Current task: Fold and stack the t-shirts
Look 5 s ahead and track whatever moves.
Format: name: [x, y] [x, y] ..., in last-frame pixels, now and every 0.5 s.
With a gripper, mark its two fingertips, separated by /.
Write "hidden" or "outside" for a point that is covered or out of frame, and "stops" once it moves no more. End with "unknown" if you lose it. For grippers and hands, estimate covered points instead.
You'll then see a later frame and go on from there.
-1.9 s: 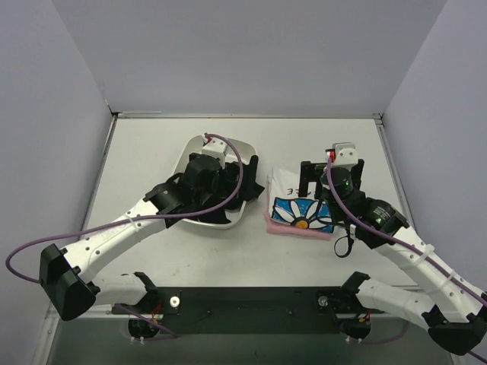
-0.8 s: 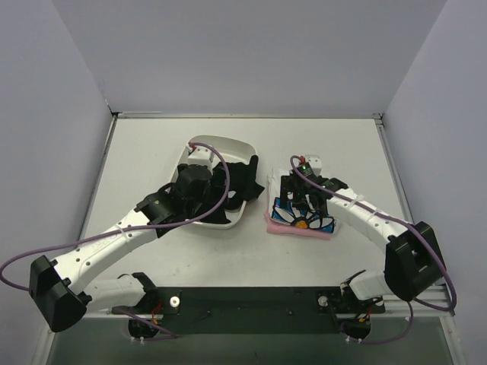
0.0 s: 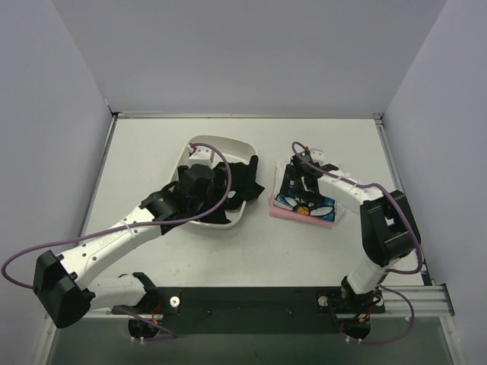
folded white t-shirt with daisy print: [310, 189] [326, 173] [336, 156] [349, 144] [355, 143] [355, 143] [355, 143] [360, 136] [365, 130] stops
folded pink t-shirt: [304, 196] [321, 180] [332, 163] [345, 152] [351, 150] [351, 151] [351, 151] [355, 142] [361, 136] stops
left gripper: [181, 167]/[222, 170] [179, 167]/[220, 170] [178, 169]/[219, 171] [178, 170]/[218, 172] [178, 172]/[218, 174] [178, 172]/[218, 174] [179, 173]/[218, 174] [180, 174]/[220, 175] [183, 173]/[222, 175] [190, 164]/[226, 169] [193, 172]/[218, 174]
right gripper: [285, 185]/[317, 192] [307, 166]/[338, 177] [319, 148]/[349, 160] [335, 137]/[363, 151] [331, 127]/[363, 140] [307, 153]/[340, 164] [312, 167]/[341, 179] [321, 154]/[347, 167] [328, 143]/[354, 158] [317, 144]/[348, 157] [263, 175]/[299, 178]

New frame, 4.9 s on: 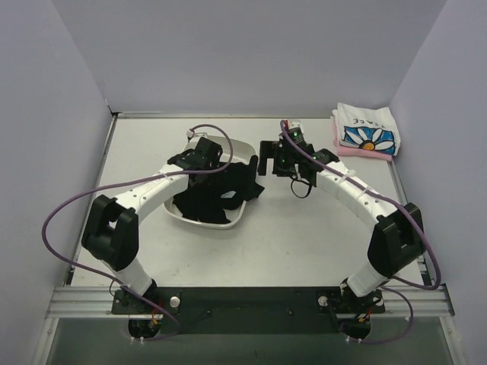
black t-shirt: [218, 189] [221, 185] [245, 154] [280, 110] [294, 234] [294, 241] stops
white plastic tub: [212, 182] [212, 182] [213, 182] [214, 182] [214, 182] [214, 182] [213, 182] [213, 181] [197, 183] [164, 169] [143, 149]
left gripper: [191, 172]/[218, 174] [214, 168]/[219, 169] [243, 124]/[247, 126] [253, 86]/[258, 89] [305, 207]/[310, 208] [251, 158]/[292, 169] [246, 178]/[276, 185] [244, 201]/[259, 205] [230, 213]/[236, 214] [200, 187]/[205, 188] [178, 163]/[183, 163]
right gripper: [263, 172]/[298, 175] [268, 197]/[308, 198] [280, 207]/[321, 210] [299, 216]/[345, 220] [333, 220]/[379, 234] [312, 221]/[356, 228] [305, 221]/[348, 228] [299, 222]/[340, 228] [293, 223]/[334, 227] [288, 224]/[329, 227] [284, 225]/[325, 229]

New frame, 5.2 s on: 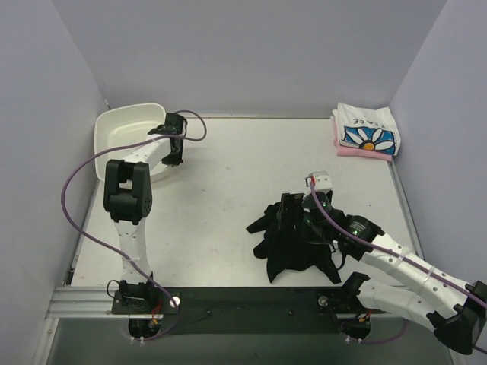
black t-shirt: [294, 241] [294, 241] [294, 241] [294, 241] [294, 241] [294, 241] [294, 241] [293, 241] [290, 241] [236, 150] [259, 177]
white plastic tub: [133, 143] [134, 136] [134, 135] [131, 136] [127, 138] stops
left gripper: [167, 157]/[173, 157] [166, 142]/[185, 143] [181, 103]/[218, 108] [177, 112]/[213, 117] [170, 131]/[201, 133] [163, 149]/[190, 149] [169, 145]/[204, 145] [175, 149]/[215, 149] [178, 169]/[220, 169] [172, 171]/[215, 170] [173, 171]/[215, 171]
right gripper: [282, 227]/[323, 230] [278, 231]/[317, 233] [274, 236]/[312, 235] [273, 238]/[311, 237] [273, 240]/[310, 239] [272, 242]/[309, 240] [269, 237]/[300, 235] [264, 229]/[287, 226] [258, 212]/[263, 210] [267, 129]/[270, 132] [292, 175]/[316, 176]

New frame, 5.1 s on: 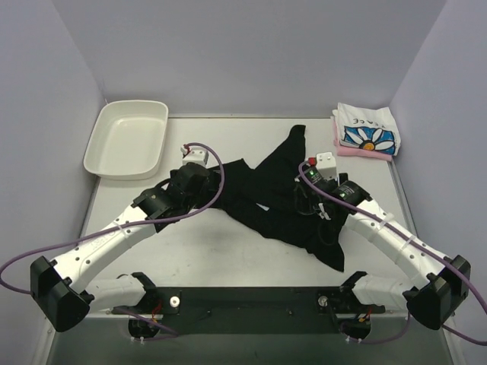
black t-shirt: [275, 199] [277, 204] [277, 204] [278, 204] [279, 204] [279, 203] [279, 203] [269, 187] [257, 171] [260, 189] [259, 191]
left gripper: [174, 171]/[216, 172] [204, 181]/[236, 185] [188, 191]/[213, 189] [192, 189]/[209, 187] [202, 183]/[211, 182] [209, 178]/[214, 177] [209, 180]/[213, 179] [190, 153]/[194, 154] [164, 117]/[166, 121] [151, 124]/[154, 128] [175, 125]/[178, 128]
right gripper: [301, 205]/[333, 204] [275, 180]/[309, 181] [253, 169]/[284, 171] [246, 174]/[275, 175] [242, 183]/[271, 183] [244, 187]/[267, 186] [251, 188]/[261, 187] [294, 163]/[297, 165] [350, 135]/[351, 141] [365, 148]/[366, 154] [347, 148]/[349, 152]

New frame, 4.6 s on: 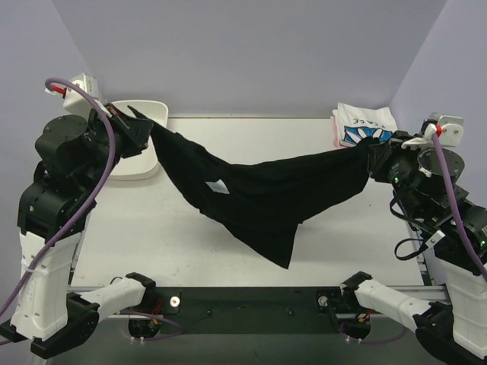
black t-shirt: [259, 190] [259, 191] [260, 182] [251, 197] [247, 211] [248, 212] [248, 212] [248, 212] [249, 212] [251, 214] [252, 214]
left gripper: [149, 124]/[151, 128] [182, 126]/[185, 128] [215, 174]/[216, 178] [281, 220]/[275, 244] [211, 179]/[240, 188] [152, 160]/[199, 154] [152, 162]/[197, 155] [161, 162]/[204, 156] [187, 160]/[222, 160] [222, 154]/[246, 156] [241, 154]/[250, 155]
right gripper: [368, 150]/[369, 156] [341, 147]/[343, 151] [293, 117]/[296, 120] [260, 128]/[284, 128] [264, 192]/[293, 192] [252, 254]/[278, 243] [271, 283]/[292, 272] [272, 294]/[290, 288] [273, 299]/[284, 296] [277, 297]/[282, 295] [279, 295]/[284, 294]

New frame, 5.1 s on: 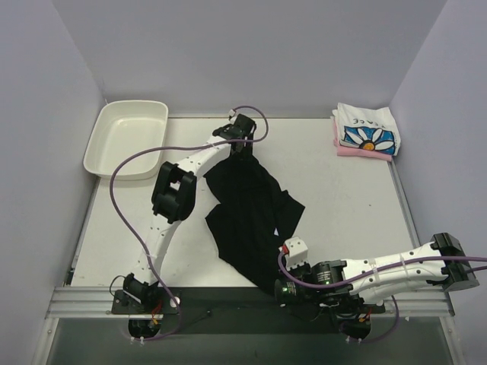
black t-shirt: [252, 214] [250, 212] [250, 212] [250, 212] [255, 213] [270, 213] [271, 206] [270, 210] stops
left gripper: [243, 154]/[248, 155] [221, 140]/[230, 140] [212, 141]/[232, 138] [219, 142]/[226, 142] [202, 154]/[206, 154] [174, 163]/[178, 162] [165, 156]/[170, 154] [184, 156]/[204, 152] [190, 179]/[217, 176] [185, 205]/[214, 203] [188, 211]/[215, 208]
right gripper: [279, 295]/[284, 294] [279, 295]/[284, 293] [277, 294]/[282, 293] [278, 296]/[283, 295] [297, 275]/[301, 275] [341, 215]/[343, 219] [348, 191]/[348, 196] [339, 199]/[341, 203] [333, 203]/[335, 208] [330, 206]/[332, 210] [331, 207]/[333, 211]

